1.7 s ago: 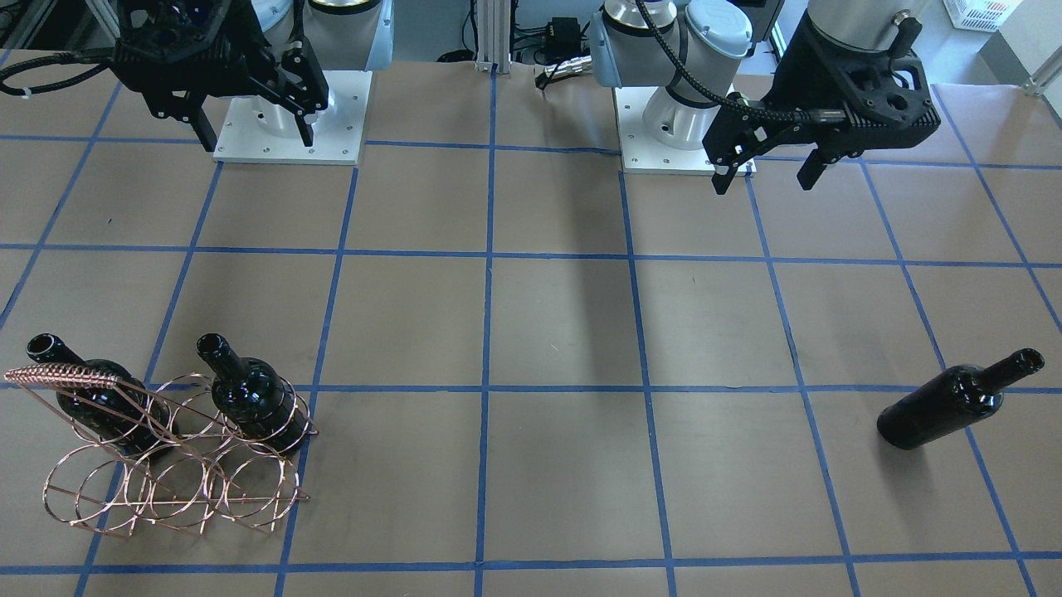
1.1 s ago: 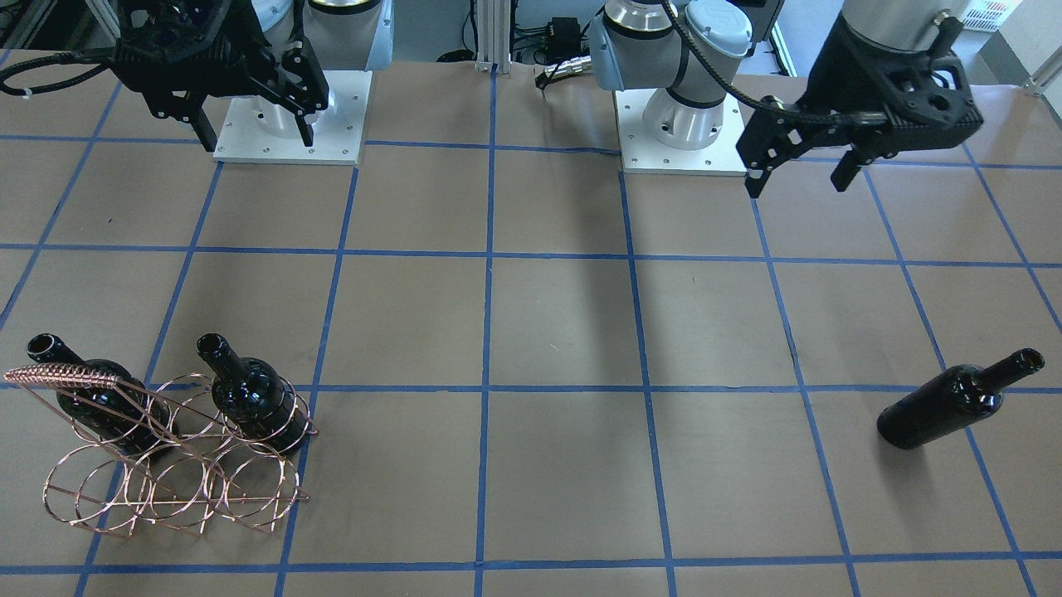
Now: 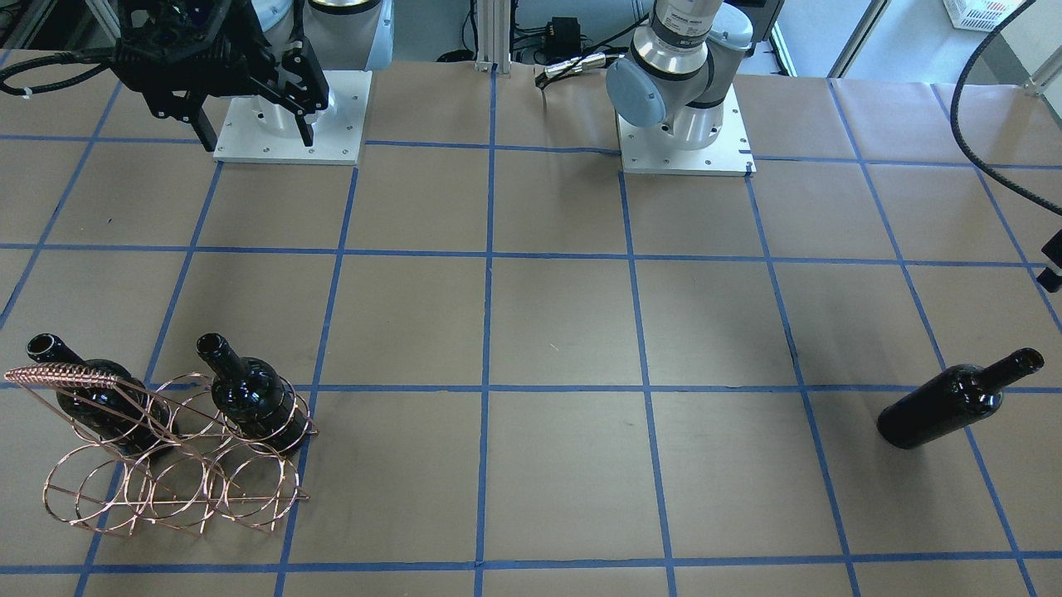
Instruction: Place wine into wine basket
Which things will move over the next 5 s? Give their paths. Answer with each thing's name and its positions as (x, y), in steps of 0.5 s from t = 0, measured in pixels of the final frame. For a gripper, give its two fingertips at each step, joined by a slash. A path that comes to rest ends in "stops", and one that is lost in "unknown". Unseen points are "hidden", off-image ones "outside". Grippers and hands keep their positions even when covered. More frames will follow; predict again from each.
dark wine bottle: (951, 401) (951, 401) (951, 401) (951, 401) (951, 401) (950, 401) (949, 400) (948, 399) (938, 395) (884, 372) (778, 326)
robot's left gripper: outside/(1048, 285) outside/(1024, 317) (1059, 348)/(991, 349) (1047, 366)/(981, 369) (1032, 370)/(976, 374) (1013, 370)/(973, 374) (1001, 372)/(980, 373) (1003, 370)/(981, 372) (1002, 361)/(980, 363) (958, 349)/(935, 351) (847, 309)/(825, 312)

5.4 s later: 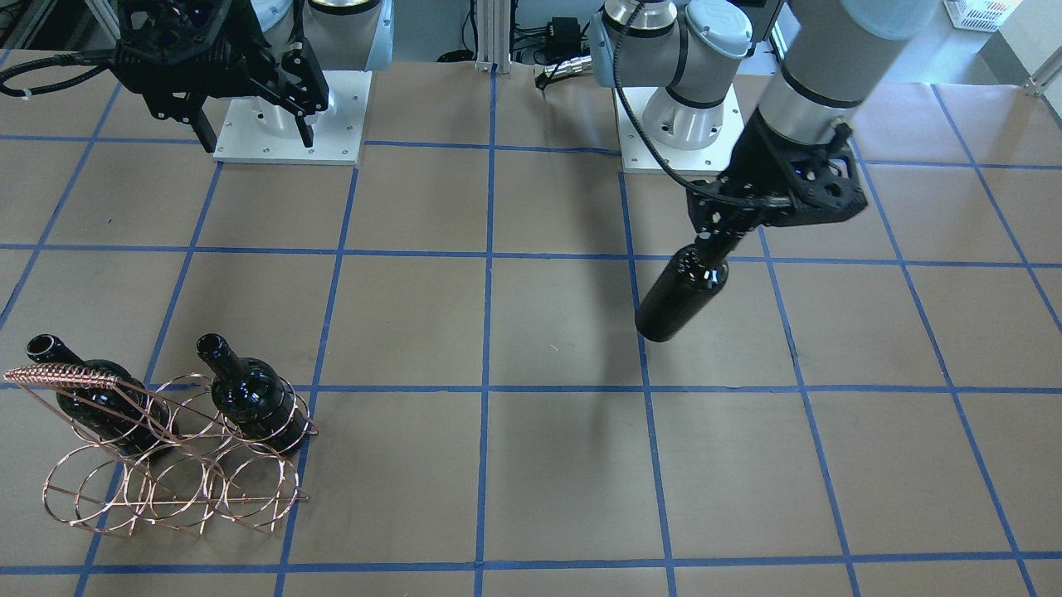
dark wine bottle: (687, 287) (614, 248) (585, 228) (578, 228) (576, 234) (574, 237) (572, 241) stops
robot's left gripper: (731, 248)/(708, 251) (636, 203)/(613, 206) (602, 190)/(580, 194) (593, 188)/(572, 194) (592, 196)/(571, 202) (590, 202)/(570, 208) (589, 205)/(569, 211) (588, 210)/(567, 216) (587, 212)/(567, 218) (589, 210)/(565, 218) (601, 205)/(553, 219)

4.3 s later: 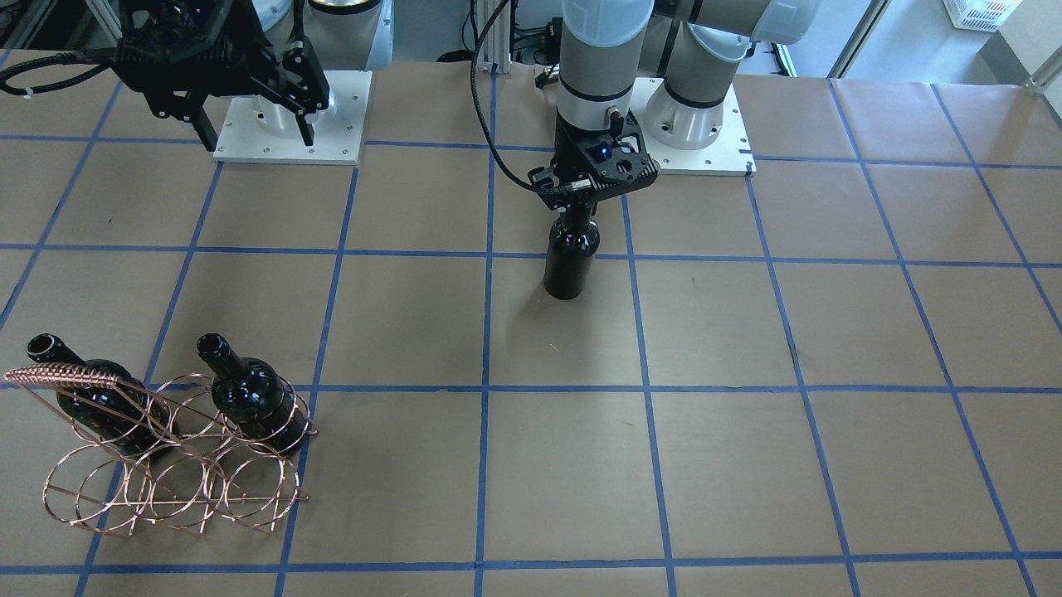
robot's left gripper: (588, 212)/(567, 218) (593, 208)/(560, 218) (631, 207)/(567, 224) (768, 226)/(696, 238) (788, 213)/(712, 220) (803, 204)/(720, 207) (813, 203)/(730, 205) (812, 202)/(729, 204) (815, 204)/(734, 206) (815, 208)/(734, 211) (814, 213)/(735, 216)
robot's right gripper: (305, 141)/(213, 144) (305, 141)/(213, 144) (305, 141)/(214, 144) (312, 138)/(222, 139) (367, 139)/(280, 135) (448, 152)/(367, 147) (505, 161)/(428, 155) (567, 173)/(494, 166) (606, 190)/(534, 182) (622, 202)/(553, 197) (620, 205)/(554, 203)

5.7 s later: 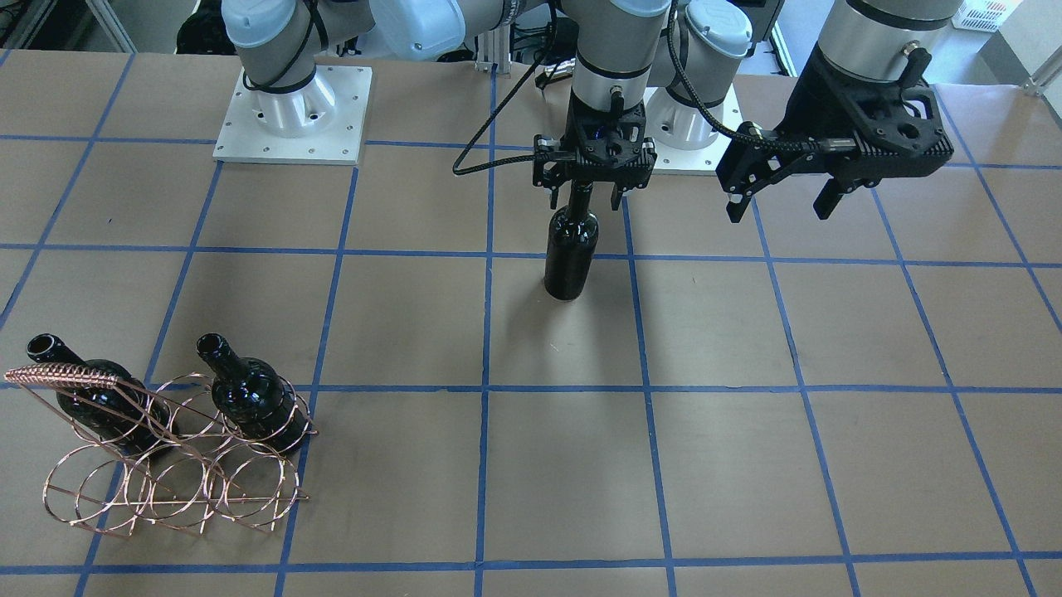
dark wine bottle: (571, 245) (571, 245) (571, 245) (558, 244) (541, 242) (523, 241) (435, 234) (334, 228) (234, 221) (155, 255) (136, 303)
robot's left gripper: (814, 213)/(735, 216) (816, 214)/(736, 217) (835, 209)/(757, 215) (851, 206)/(773, 215) (850, 206)/(773, 215) (849, 206)/(772, 215) (833, 208)/(757, 215) (783, 202)/(708, 207) (704, 190)/(628, 195) (682, 181)/(605, 185) (680, 179)/(603, 182)
robot's right gripper: (609, 207)/(551, 205) (605, 204)/(552, 201) (595, 203)/(560, 202) (590, 203)/(567, 202) (586, 198)/(563, 197) (545, 189)/(519, 188) (465, 173)/(436, 171) (353, 159)/(320, 156) (216, 155)/(180, 152) (112, 184)/(73, 181) (81, 239)/(40, 237)

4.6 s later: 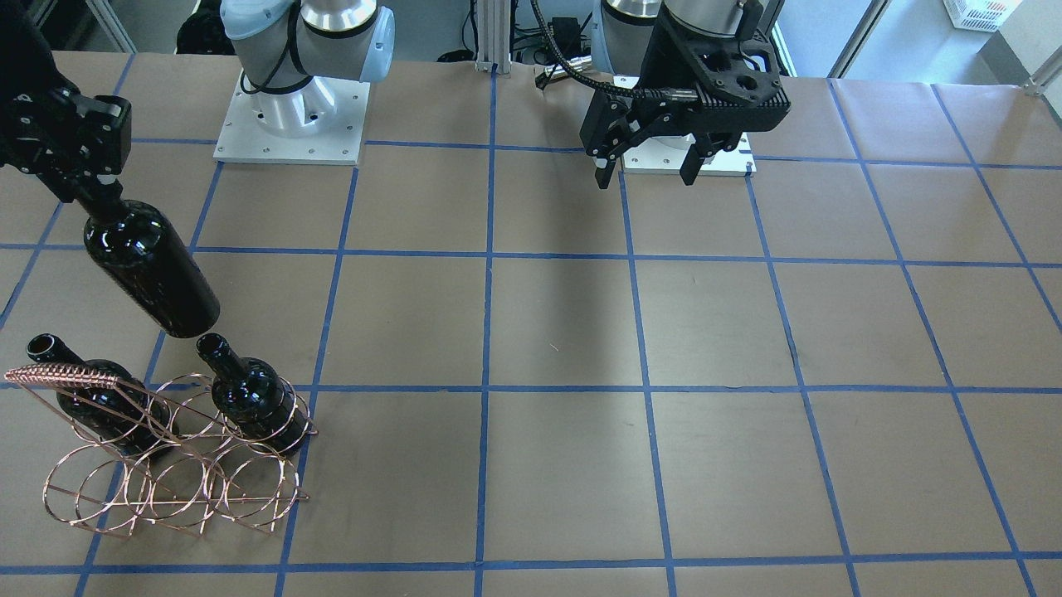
dark wine bottle: (144, 260) (135, 310) (126, 360) (131, 366) (136, 373) (143, 378) (149, 383) (164, 391) (172, 395) stops
robot's right gripper: (106, 190)/(66, 187) (76, 248)/(35, 247) (67, 305)/(27, 306) (80, 318)/(42, 318) (82, 330)/(43, 331) (94, 336)/(57, 338) (109, 344)/(74, 346) (126, 364)/(92, 367) (142, 372)/(109, 375) (142, 376)/(107, 380) (154, 325)/(54, 334)

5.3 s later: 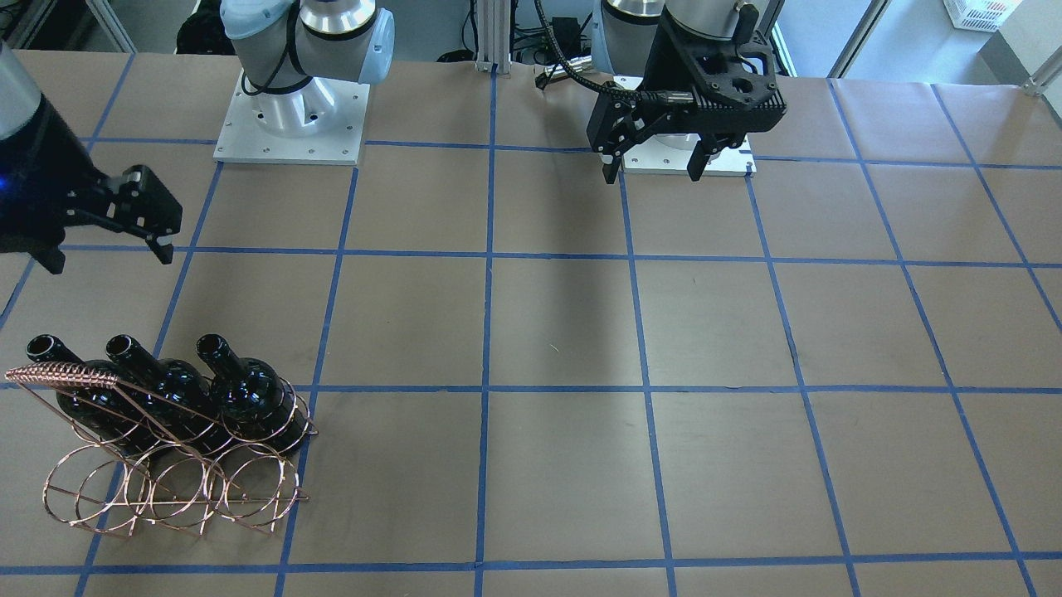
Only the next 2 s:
robot's left gripper: (687, 176)/(610, 179) (743, 177)/(663, 182) (758, 176)/(679, 181) (757, 173)/(675, 171) (760, 174)/(678, 170)
robot's right gripper: (158, 259)/(53, 267) (239, 164)/(139, 165) (333, 156)/(240, 154) (323, 180)/(225, 182) (307, 178)/(210, 179)

